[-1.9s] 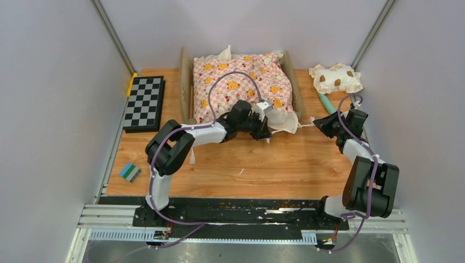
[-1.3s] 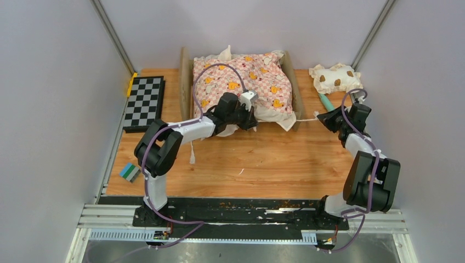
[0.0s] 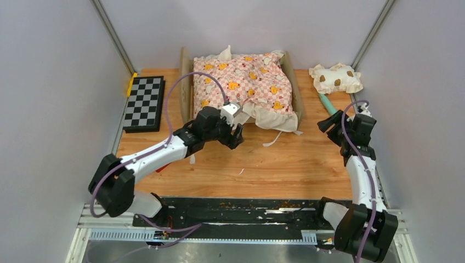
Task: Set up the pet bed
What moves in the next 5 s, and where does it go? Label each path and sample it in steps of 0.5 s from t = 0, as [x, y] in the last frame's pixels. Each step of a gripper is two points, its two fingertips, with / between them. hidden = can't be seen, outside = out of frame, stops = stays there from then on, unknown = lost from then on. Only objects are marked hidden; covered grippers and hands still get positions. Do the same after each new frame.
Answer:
robot's left gripper: [232, 130]/[243, 140] [191, 117]/[212, 121] [190, 118]/[210, 120] [195, 116]/[211, 117] [203, 114]/[203, 114] [200, 111]/[200, 111] [187, 109]/[197, 110] [188, 103]/[204, 107] [186, 113]/[203, 117] [183, 114]/[201, 119] [182, 115]/[200, 120]
robot's right gripper: [318, 123]/[328, 131] [282, 100]/[297, 100] [279, 107]/[292, 107] [280, 106]/[290, 107] [287, 102]/[288, 102] [293, 102]/[294, 102] [295, 98]/[307, 99] [249, 124]/[258, 110] [239, 133]/[242, 117] [242, 121]/[243, 120] [241, 124]/[241, 123]

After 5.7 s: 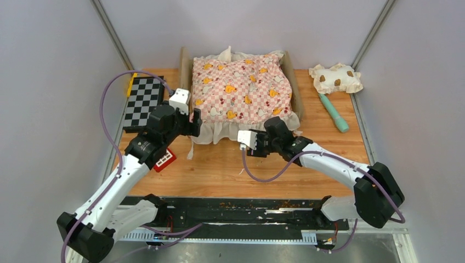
small cream bear-print pillow: [336, 78] [336, 78] [336, 78] [336, 78] [336, 78] [336, 78] [340, 77] [343, 57] [299, 62] [251, 93] [238, 114]
robot's left gripper: [183, 116]/[201, 120] [207, 77]/[222, 80] [217, 93]/[229, 95] [212, 87]/[229, 91] [189, 94]/[209, 99] [185, 114]/[205, 120] [182, 115]/[202, 120] [179, 116]/[199, 122] [180, 115]/[200, 122] [206, 108]/[218, 116] [218, 109]/[228, 118]
robot's right gripper: [251, 150]/[252, 139] [253, 80]/[260, 76] [261, 87]/[267, 87] [282, 64]/[297, 65] [336, 54]/[355, 63] [328, 73]/[341, 86] [337, 81]/[338, 83] [340, 70]/[341, 70] [301, 46]/[303, 46] [244, 109]/[245, 108] [235, 128]/[235, 127]

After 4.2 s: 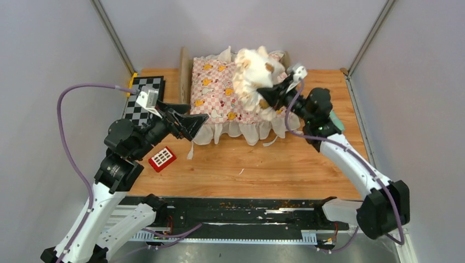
small cream bear-print pillow: [258, 82] [245, 103] [232, 125] [224, 135] [219, 139] [222, 133] [224, 110] [213, 80] [201, 79] [203, 82] [204, 85]
robot's left gripper: [192, 105]/[208, 114] [216, 112]/[227, 121] [224, 116]/[226, 118] [217, 127]/[217, 127] [216, 133]/[216, 133] [217, 132]/[217, 132] [170, 113]/[191, 123] [153, 124]/[176, 131] [150, 127]/[173, 133] stops
robot's right gripper: [259, 88]/[261, 87] [238, 119]/[239, 117] [232, 137]/[235, 130] [264, 148]/[279, 125] [246, 143]/[258, 126] [225, 143]/[231, 137] [237, 103]/[238, 102] [213, 81]/[214, 81] [205, 78]/[205, 79] [203, 79]/[211, 83] [204, 64]/[218, 66]

